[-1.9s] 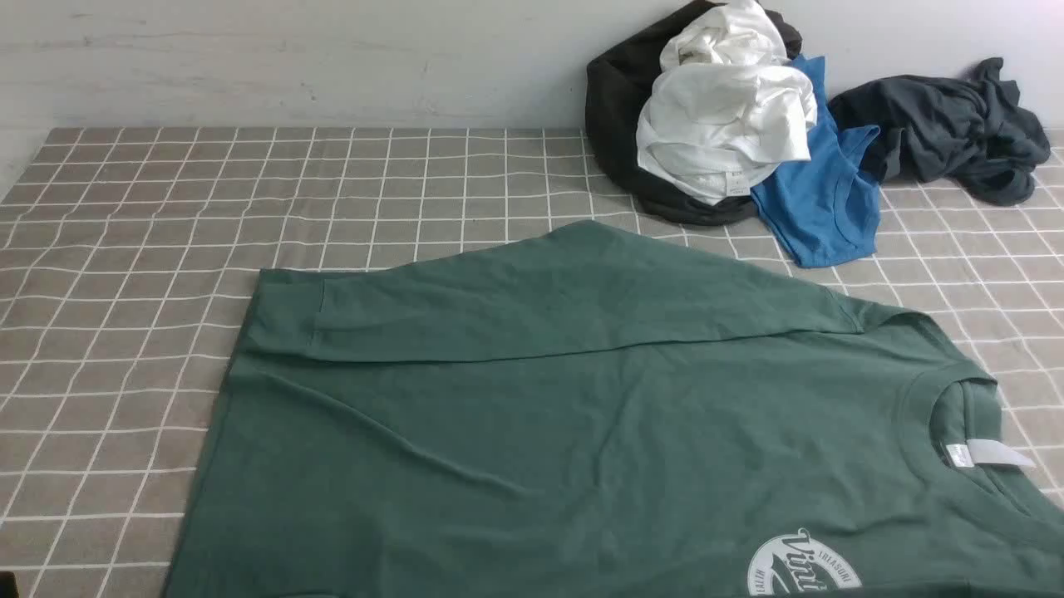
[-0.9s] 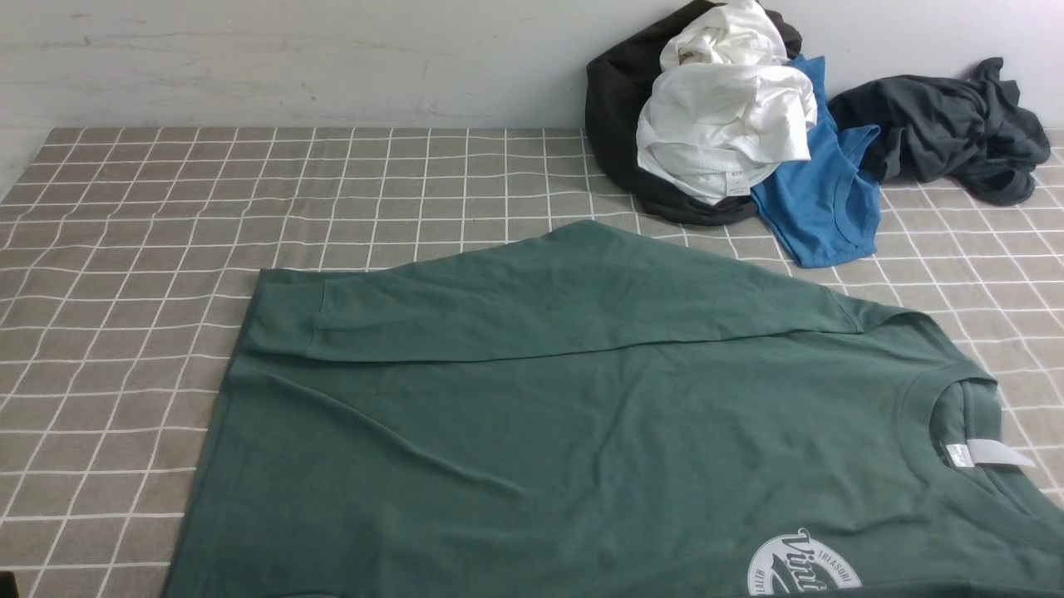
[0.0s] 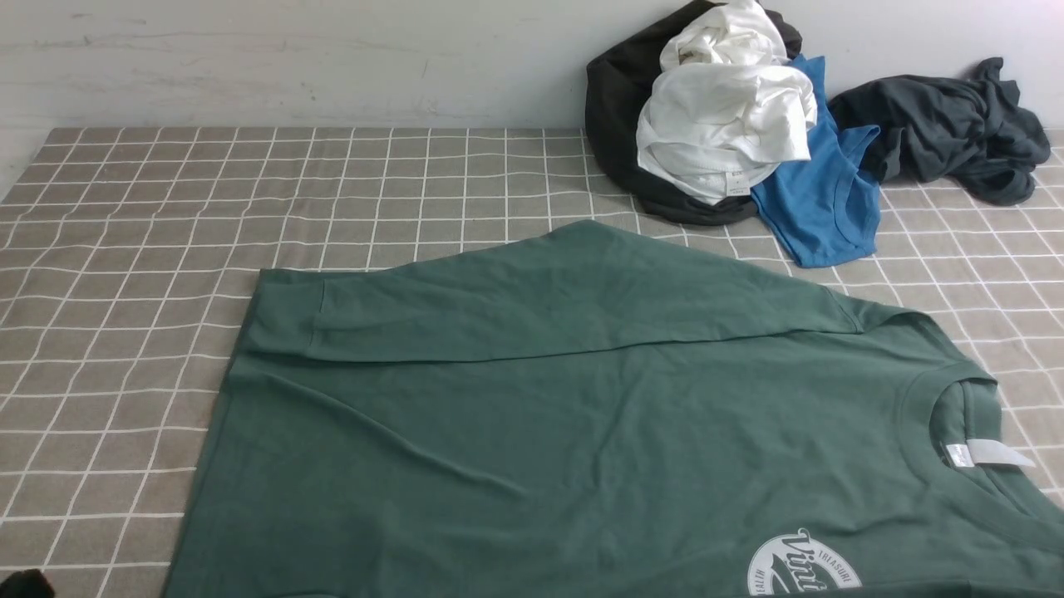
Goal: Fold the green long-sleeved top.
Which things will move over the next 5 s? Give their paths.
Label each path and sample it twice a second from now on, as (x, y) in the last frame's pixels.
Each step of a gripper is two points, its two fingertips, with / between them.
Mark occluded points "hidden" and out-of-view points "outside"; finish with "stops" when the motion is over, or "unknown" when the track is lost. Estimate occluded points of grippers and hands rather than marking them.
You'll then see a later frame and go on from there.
robot's left gripper: (34, 596)/(34, 596) (99, 568)/(99, 568) (49, 496)/(49, 496) (48, 511)/(51, 512) outside outside outside outside (235, 424)/(239, 426) (281, 429)/(287, 432) (236, 347)/(289, 364)
robot's right gripper: outside outside outside (1062, 395)/(1062, 395) (928, 593)/(928, 593) (920, 555)/(920, 555) (916, 588)/(916, 588) (915, 586)/(915, 586) (910, 562)/(910, 562) (923, 563)/(923, 563) (961, 509)/(961, 509)

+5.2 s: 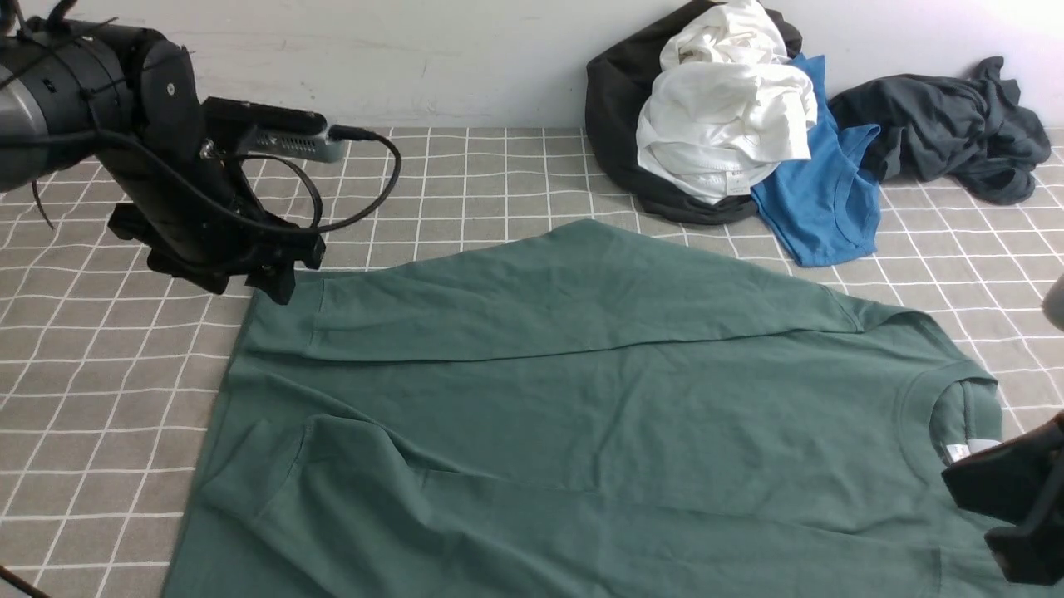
robot's left gripper: (234, 285)/(288, 294) (255, 318)/(302, 322) (271, 330)/(281, 331) (270, 283)/(271, 283) (183, 482)/(185, 482) (147, 580)/(179, 581) outside outside outside outside outside
robot's right gripper: (961, 484)/(961, 484) (954, 507)/(954, 507) (950, 499)/(950, 499) (952, 478)/(952, 478) (945, 469)/(945, 469) (907, 569)/(907, 569) outside outside outside outside outside

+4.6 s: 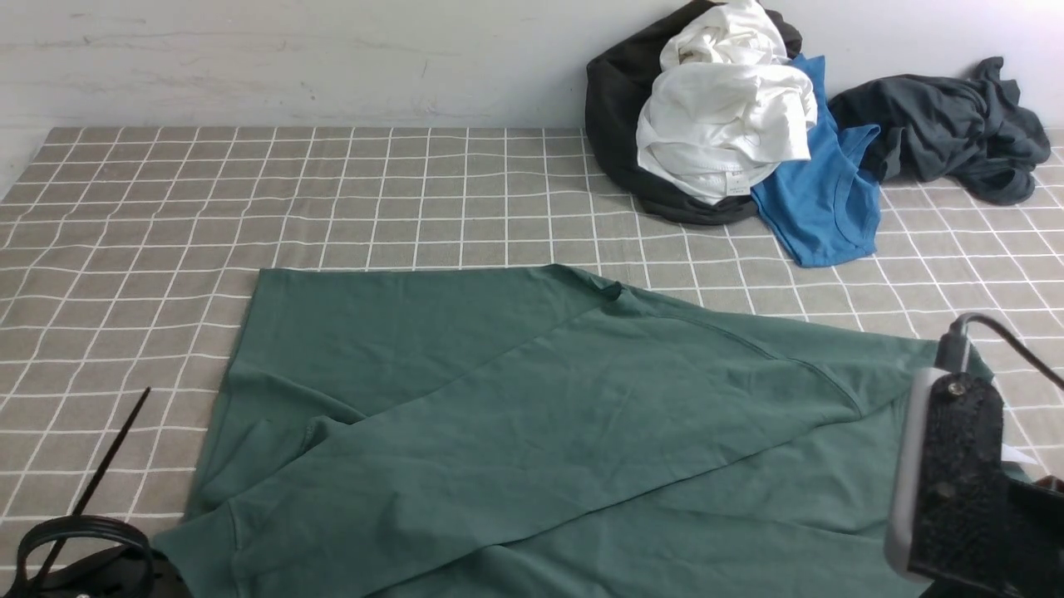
green long-sleeved top: (585, 460) (585, 460) (585, 460) (579, 463) (574, 465) (574, 465) (574, 464) (570, 449) (569, 404) (579, 377) (572, 369)
robot's left gripper: outside outside outside outside outside outside outside outside (213, 349)/(215, 352) (264, 268)/(266, 271) (281, 270)/(287, 278)
robot's right gripper: outside outside outside outside outside outside outside (915, 536)/(915, 535) (905, 341)/(905, 340) (869, 289)/(869, 288) (848, 298)/(852, 294)

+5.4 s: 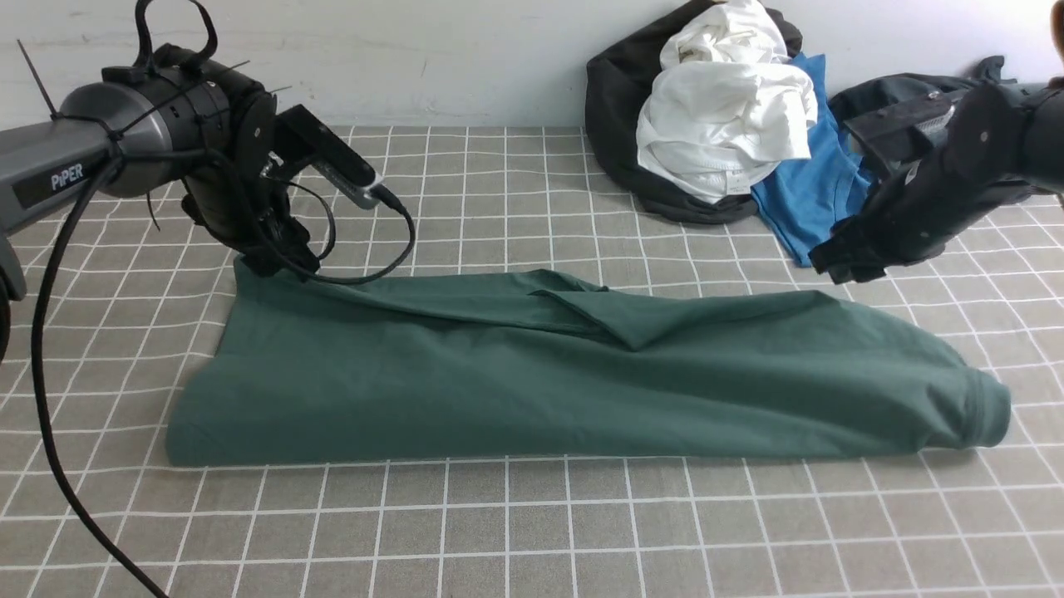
green long-sleeved top: (569, 370) (569, 370) (566, 365) (562, 360) (562, 360) (560, 360) (560, 360) (564, 359) (690, 336) (565, 347) (534, 366)
robot's left gripper: (241, 234)/(276, 264) (237, 254)/(258, 264) (256, 263)/(256, 263) (250, 297)/(250, 297) (237, 400)/(237, 400) (242, 420)/(242, 420) (243, 420)/(243, 420) (244, 411)/(244, 411) (203, 322)/(203, 322) (79, 242)/(79, 242) (34, 246)/(34, 246)
robot's right gripper: (835, 273)/(867, 262) (669, 369)/(685, 355) (666, 269)/(681, 262) (821, 196)/(841, 191) (996, 310)/(1026, 310) (939, 411)/(1009, 424) (922, 408)/(966, 415) (966, 384)/(973, 384) outside (588, 142)/(594, 139) (426, 276)/(432, 273)

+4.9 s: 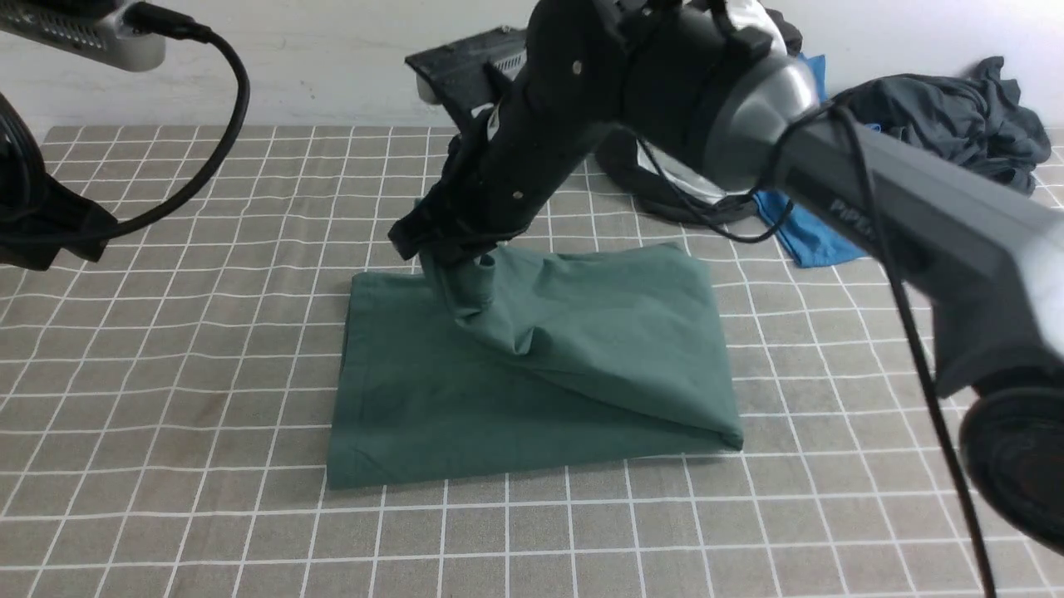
robot's left gripper: (33, 245)/(33, 245) (60, 252)/(60, 252) (78, 255)/(78, 255) (79, 259)/(79, 259) (14, 396)/(14, 396) outside outside stops
robot's right gripper: (437, 255)/(443, 252) (362, 306)/(396, 295) (421, 344)/(445, 332) (381, 412)/(416, 389) (441, 210)/(488, 183) (645, 226)/(650, 222) (921, 209)/(922, 208) outside (991, 342)/(992, 341) outside outside

